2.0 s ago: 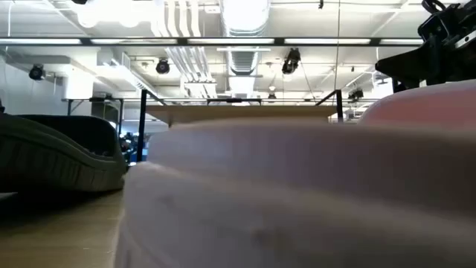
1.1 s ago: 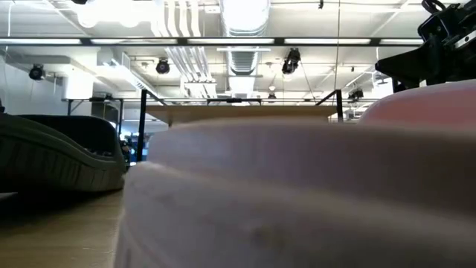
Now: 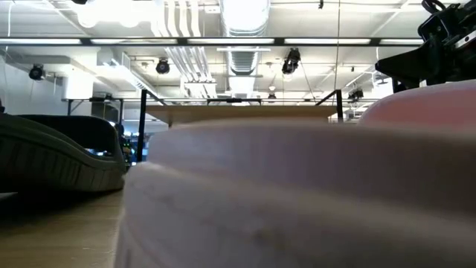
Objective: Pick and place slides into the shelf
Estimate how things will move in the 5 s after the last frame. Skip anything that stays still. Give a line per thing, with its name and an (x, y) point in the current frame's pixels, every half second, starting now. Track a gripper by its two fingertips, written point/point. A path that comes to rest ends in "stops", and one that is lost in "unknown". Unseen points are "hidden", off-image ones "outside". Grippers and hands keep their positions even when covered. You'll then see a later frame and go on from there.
robot's right gripper: (378, 65)/(377, 66) (378, 65)/(377, 66) (378, 65)/(377, 66) (378, 60)/(377, 61) (378, 60)/(377, 61) outside outside outside outside outside outside

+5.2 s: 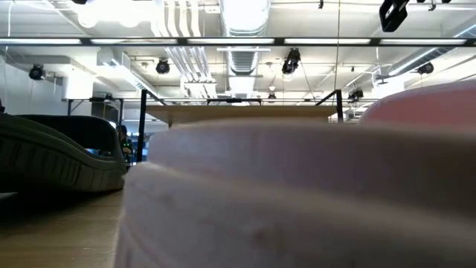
robot's right gripper: outside outside outside outside outside outside outside outside (383, 9)/(379, 17) outside outside

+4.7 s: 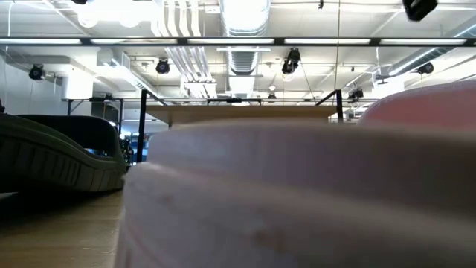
pink slide sandal: hidden hidden hidden hidden hidden hidden hidden hidden (269, 103) (254, 92) (236, 79)
robot's right gripper: outside outside outside (305, 31)/(314, 43) (306, 63)/(330, 67) (302, 51)/(337, 58) (328, 122)/(361, 115) (368, 159)/(392, 145) (348, 144)/(348, 144) (240, 23)/(240, 23) (232, 50)/(233, 50)

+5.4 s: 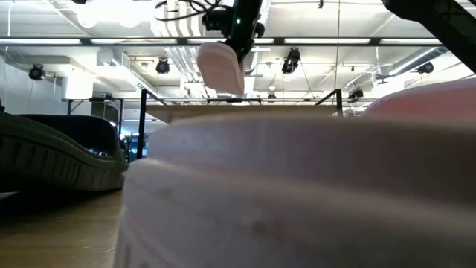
pink slide sandal: (221, 69) (225, 91) (227, 97) stops
pink slide sandal: (316, 190) (316, 190) (316, 190) (316, 190) (316, 190) (316, 190) (316, 190) (316, 190) (316, 190) (325, 179) (301, 133)
robot's right gripper: (232, 70)/(232, 70) (233, 95)/(234, 95) (234, 95)/(238, 91) (229, 94)/(234, 87) (221, 40)/(228, 33) (282, 33)/(296, 39) (392, 8)/(414, 20) outside/(403, 10) (424, 92)/(441, 97) (386, 119)/(398, 118) (370, 145)/(370, 145)

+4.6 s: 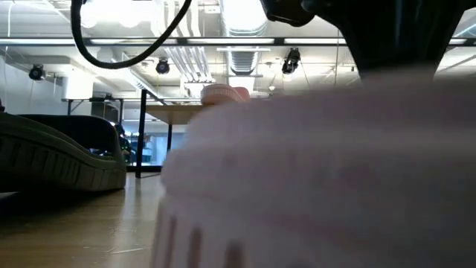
pink slide sandal: (327, 176) (294, 122) (261, 69) (248, 36) (255, 38) (273, 75) (269, 93) (260, 94) stops
robot's right gripper: (387, 124)/(394, 123) (350, 135)/(351, 134) (284, 59)/(284, 59) (258, 21)/(258, 21) (262, 28)/(263, 28) (275, 61)/(275, 61) (269, 84)/(269, 84) (257, 85)/(257, 84) (262, 90)/(265, 85) (240, 66)/(247, 67) (215, 80)/(216, 80)

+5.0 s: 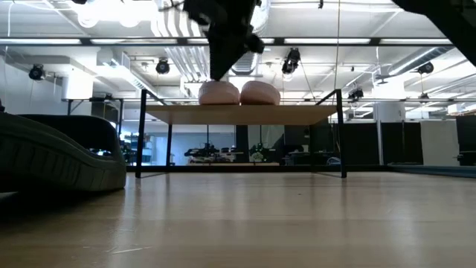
robot's right gripper: (215, 80)/(216, 80) (214, 88)/(214, 88) (200, 79)/(200, 79) (167, 33)/(177, 43) (137, 5)/(159, 28) outside outside outside outside outside outside

